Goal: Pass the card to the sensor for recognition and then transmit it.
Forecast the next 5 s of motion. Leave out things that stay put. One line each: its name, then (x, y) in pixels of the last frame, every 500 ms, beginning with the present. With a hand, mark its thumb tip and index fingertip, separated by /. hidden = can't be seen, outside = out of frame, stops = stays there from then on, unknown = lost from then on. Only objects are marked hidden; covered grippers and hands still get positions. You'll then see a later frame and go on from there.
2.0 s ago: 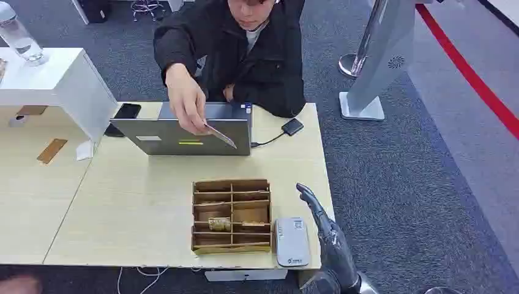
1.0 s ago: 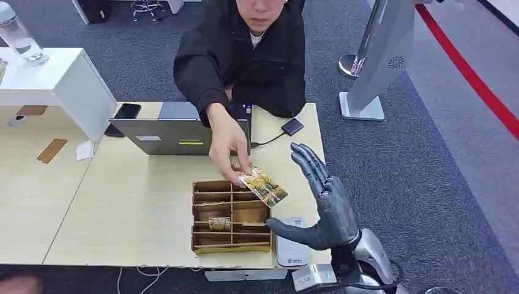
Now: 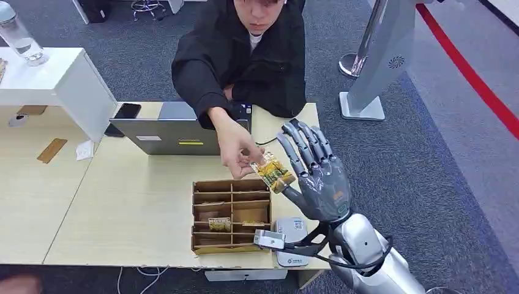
yellow and green picture card: (272, 171) (273, 165) (274, 162) (273, 172) (279, 200) (286, 222) (288, 226) (293, 230) (296, 233) stops
robot hand: (280, 186)/(279, 136) (280, 175)/(278, 155) (281, 167)/(278, 158) (280, 175)/(278, 167) (286, 203)/(288, 192) (294, 224)/(299, 212) (295, 228)/(301, 215) (298, 233)/(302, 221) (301, 236)/(303, 225) stops
human hand on the left: (261, 160)/(252, 168) (262, 155)/(254, 163) (249, 135)/(241, 155) (210, 79)/(203, 86) (220, 99)/(211, 108) stops

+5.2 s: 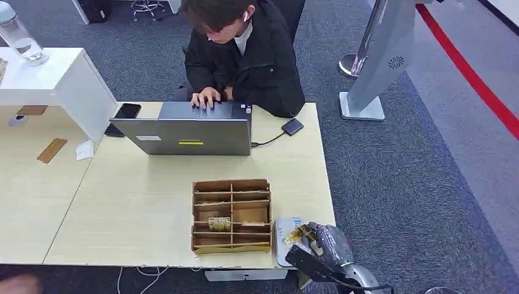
yellow and green picture card: (299, 235) (298, 235) (297, 235) (296, 235) (295, 235) (294, 233) (294, 230) (295, 213) (296, 199) (288, 186) (281, 172)
robot hand: (305, 239)/(306, 228) (303, 238)/(304, 228) (302, 238)/(302, 228) (301, 237)/(301, 227) (299, 237)/(300, 227) (298, 236)/(298, 225) (298, 232)/(298, 222) (298, 217)/(301, 206) (300, 204)/(304, 194) (294, 190)/(296, 180) (288, 176)/(289, 166)
human hand on the left: (219, 99)/(211, 106) (220, 98)/(212, 106) (220, 96)/(214, 106) (221, 95)/(215, 106) (221, 96)/(215, 106) (220, 97)/(214, 106) (220, 96)/(214, 106) (214, 93)/(207, 102) (196, 84)/(185, 92) (217, 103)/(204, 128) (238, 123)/(224, 163)

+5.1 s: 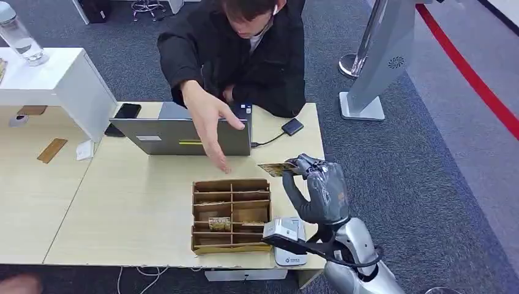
yellow and green picture card: (279, 169) (256, 158) (232, 148) (203, 95) (204, 86) (210, 89) (213, 94) hidden hidden hidden (223, 93)
robot hand: (286, 173)/(287, 163) (266, 172)/(266, 154) (245, 171)/(246, 144) (228, 179)/(236, 127) (217, 191)/(234, 123) (213, 197)/(233, 123) (217, 211)/(237, 139) (247, 241)/(253, 184) (250, 241)/(249, 187) (253, 241)/(244, 191) (254, 242)/(241, 193)
human hand on the left: (242, 127)/(228, 171) (233, 131)/(227, 163) (224, 135)/(227, 155) (197, 89)/(204, 100) (200, 82)/(199, 87) (208, 88)/(208, 94) (205, 96)/(201, 98) (221, 95)/(215, 102) (222, 96)/(216, 104) (223, 98)/(216, 107) (224, 99)/(217, 108)
human hand on the right: (225, 89)/(226, 100) (225, 89)/(226, 100) (225, 89)/(225, 99) (225, 89)/(225, 99) (214, 84)/(216, 97) (211, 86)/(214, 96) (217, 89)/(219, 98) (224, 90)/(224, 99) stops

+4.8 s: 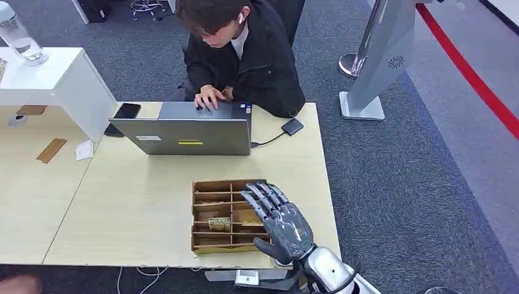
robot hand: (255, 240)/(242, 192) (252, 244)/(241, 195) (252, 249)/(239, 199) (254, 252)/(241, 203) (255, 252)/(242, 205) (256, 249)/(245, 211) (256, 248)/(246, 211) (255, 243)/(246, 210) (254, 239)/(247, 211) (254, 236)/(248, 216) (254, 235)/(250, 219)

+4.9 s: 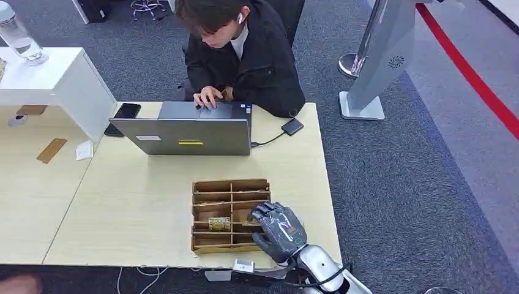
yellow printed card: (253, 225) (254, 223) (253, 225) (252, 226) (252, 227) (250, 224) (241, 215) (238, 204) (240, 198) (238, 190) (238, 177)
robot hand: (254, 236)/(249, 218) (255, 234)/(252, 223) (254, 232)/(252, 223) (252, 229)/(251, 222) (252, 229)/(251, 222) (252, 227)/(251, 220) (249, 219)/(247, 211) (250, 210)/(247, 202) (251, 205)/(250, 197) (251, 198)/(248, 189) (248, 186)/(247, 176)
human hand on the left: (221, 97)/(215, 107) (222, 97)/(216, 107) (222, 97)/(215, 107) (221, 97)/(215, 107) (221, 97)/(215, 107) (221, 97)/(215, 107) (221, 97)/(215, 107) (224, 98)/(217, 108) (195, 80)/(184, 85) (170, 89)/(157, 112) (195, 132)/(187, 166)

